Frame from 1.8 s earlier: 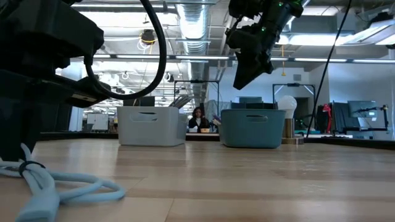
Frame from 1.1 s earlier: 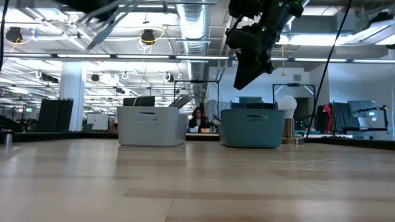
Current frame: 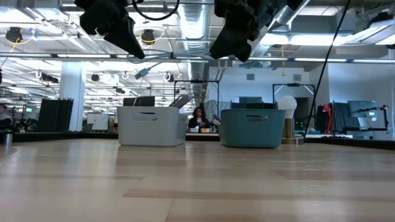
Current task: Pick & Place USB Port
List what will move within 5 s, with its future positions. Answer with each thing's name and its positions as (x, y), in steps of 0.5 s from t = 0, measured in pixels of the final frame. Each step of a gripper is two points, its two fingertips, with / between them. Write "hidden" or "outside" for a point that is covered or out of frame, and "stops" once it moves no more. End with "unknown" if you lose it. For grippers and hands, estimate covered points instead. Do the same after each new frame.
coiled white USB cable: (167, 60) (165, 63) (165, 64) (161, 72) (159, 65) (163, 53) (179, 71) (225, 86) (243, 85) (252, 112) (254, 119)
robot's left gripper: (143, 57)/(143, 57) (142, 59)/(141, 59) (141, 59)/(141, 59) (141, 59)/(141, 59) (140, 60)/(140, 60) (151, 50)/(149, 50) (157, 45)/(154, 44) stops
robot's right gripper: (210, 53)/(211, 57) (201, 53)/(203, 59) (197, 41)/(199, 51) (189, 80)/(193, 87) (178, 86)/(178, 87) (187, 59)/(187, 59) (201, 80)/(201, 80) (232, 94)/(232, 94) (260, 84)/(260, 84) (264, 107)/(264, 107) (264, 118)/(266, 118)

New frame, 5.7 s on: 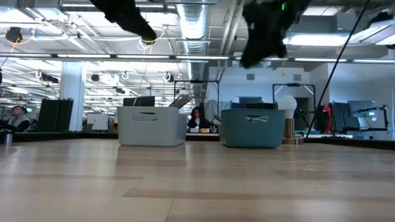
robot's left gripper: (156, 39)/(154, 36) outside outside outside outside outside outside outside outside outside outside
robot's right gripper: (240, 67)/(244, 71) outside outside outside outside outside outside outside outside outside outside

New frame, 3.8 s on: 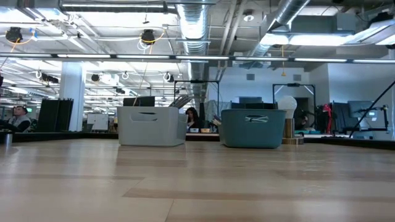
robot's left gripper: outside outside outside outside outside (95, 26)/(80, 16) (97, 47)/(83, 40) (97, 48)/(83, 41) (98, 52)/(85, 46) (98, 56)/(85, 49) (98, 62)/(85, 57)
robot's right gripper: outside outside outside outside outside (327, 8)/(320, 16) (318, 32)/(312, 38) (314, 48)/(309, 53) stops

